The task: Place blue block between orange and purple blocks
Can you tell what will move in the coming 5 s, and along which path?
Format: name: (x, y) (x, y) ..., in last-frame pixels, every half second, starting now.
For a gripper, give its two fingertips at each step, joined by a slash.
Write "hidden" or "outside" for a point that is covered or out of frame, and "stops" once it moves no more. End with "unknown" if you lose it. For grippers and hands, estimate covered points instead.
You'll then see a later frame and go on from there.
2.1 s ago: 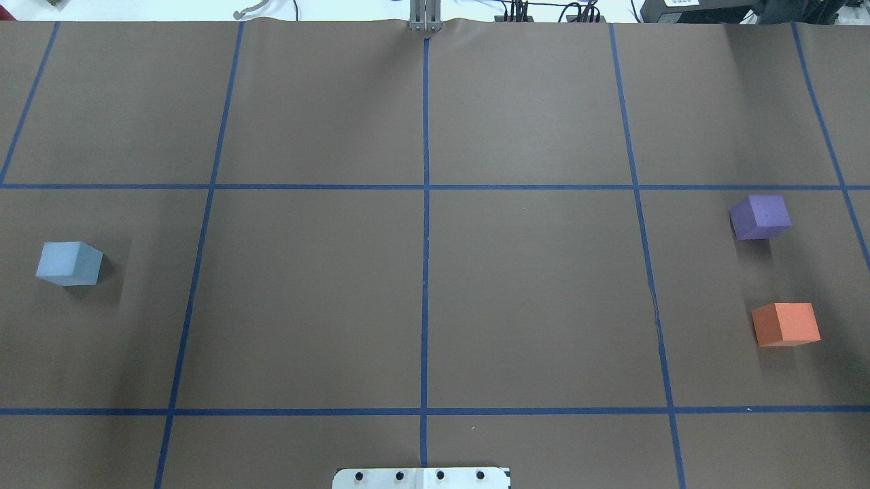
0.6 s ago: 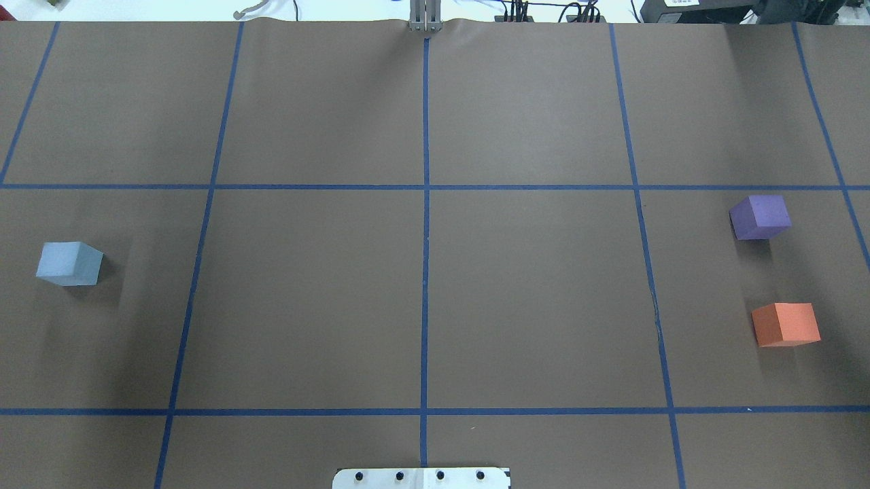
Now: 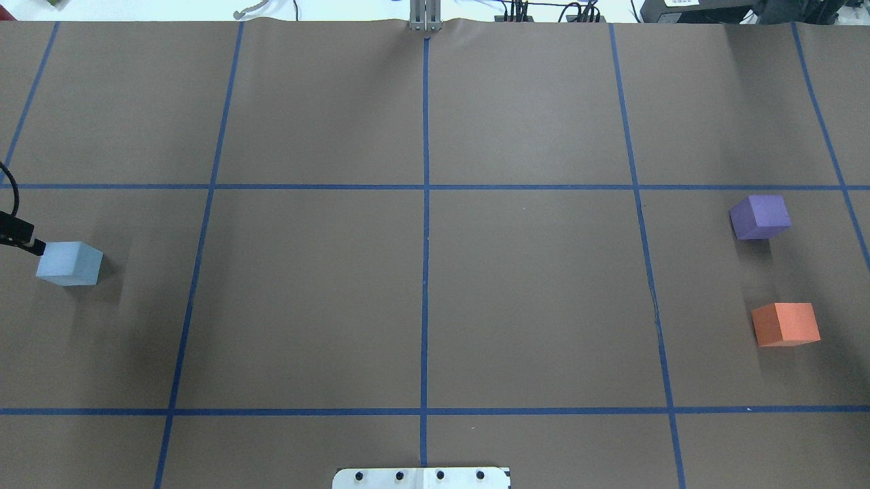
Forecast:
light blue block: (69, 264) (69, 264) (74, 263) (82, 261) (98, 256) (211, 223) (365, 238) (479, 252) (516, 266) stops
robot's left gripper: outside/(40, 251) (20, 266)/(72, 263) (43, 264)/(94, 262) (52, 266)/(98, 267) (90, 258)/(123, 259) (208, 223)/(242, 223) (353, 245)/(386, 244) (468, 259)/(501, 258) (499, 271)/(532, 271) (499, 275)/(531, 275) (494, 275)/(540, 276)
robot's right gripper: outside outside outside outside outside outside outside outside (849, 187)/outside (826, 200)/outside (806, 205)/(849, 201)

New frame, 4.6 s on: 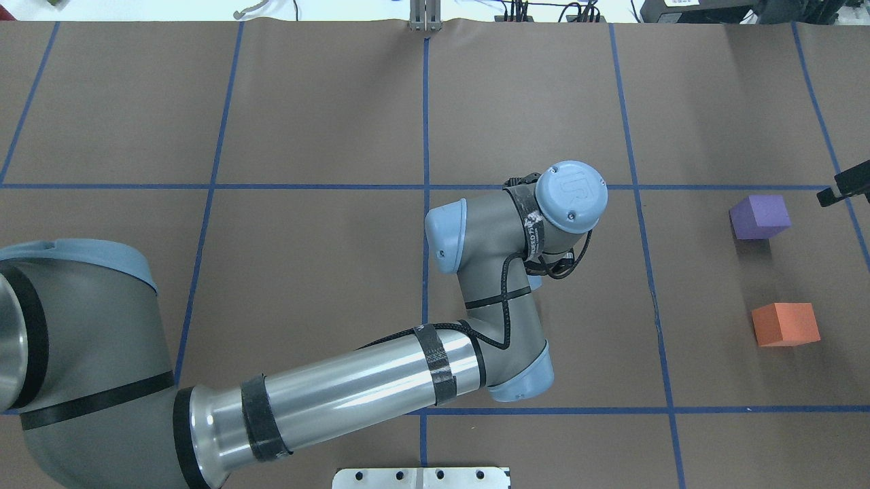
light blue block: (518, 270) (518, 270) (518, 270) (518, 270) (518, 270) (518, 270) (518, 270) (518, 270) (524, 266) (547, 242) (687, 220)
robot's left gripper: (499, 275)/(531, 276) (495, 273)/(544, 273) (465, 241)/(519, 238) (333, 231)/(388, 228) (248, 235)/(304, 236) stops
robot's right gripper: (822, 201)/(867, 199) (798, 205)/(841, 201) (759, 200)/(803, 196) (629, 214)/(680, 218) (527, 261)/(579, 264) (506, 274)/(557, 276) (498, 271)/(546, 273) (497, 270)/(545, 273) (501, 272)/(534, 274) (528, 240)/(560, 244) (664, 217)/(697, 222)

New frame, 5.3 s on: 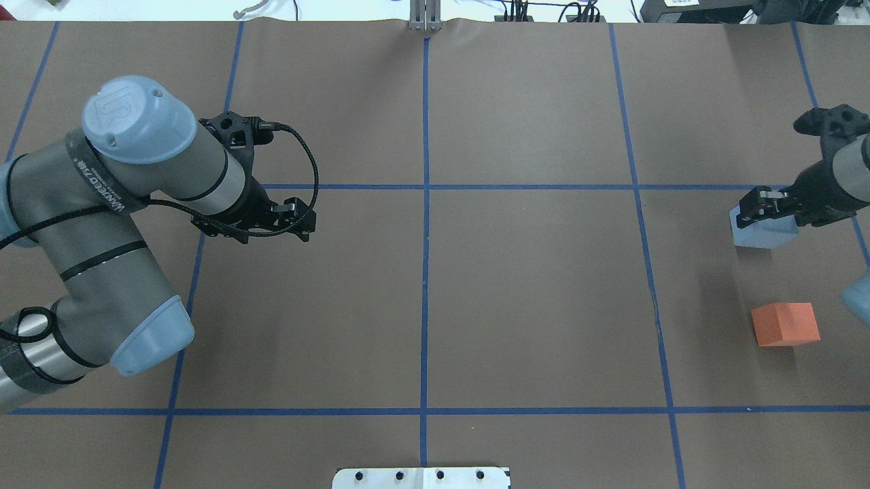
light blue block: (764, 225) (784, 236) (793, 245) (785, 258) (783, 264) (779, 269) (776, 273) stops
robot's right gripper: (737, 223)/(771, 227) (767, 237)/(802, 241) (770, 242)/(804, 246) (762, 257)/(796, 259) (761, 263)/(795, 266) (757, 269)/(791, 271) (756, 275)/(789, 275) (756, 275)/(789, 275) (754, 275)/(792, 275) (746, 269)/(798, 268) (766, 247)/(820, 247)

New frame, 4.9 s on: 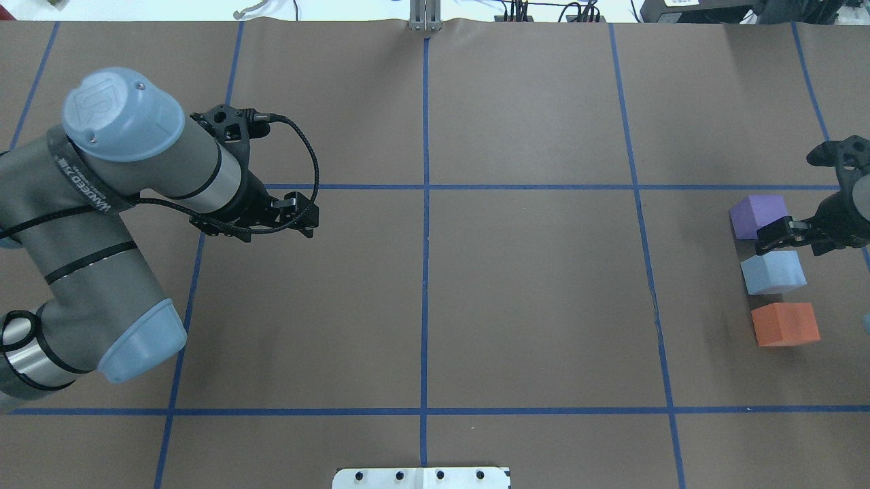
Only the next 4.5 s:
robot's left gripper: (252, 236)/(309, 232) (212, 223)/(270, 220) (75, 199)/(133, 212) outside outside outside outside outside outside outside
robot's right gripper: (759, 252)/(813, 252) (807, 220)/(862, 218) outside outside outside outside outside outside outside outside

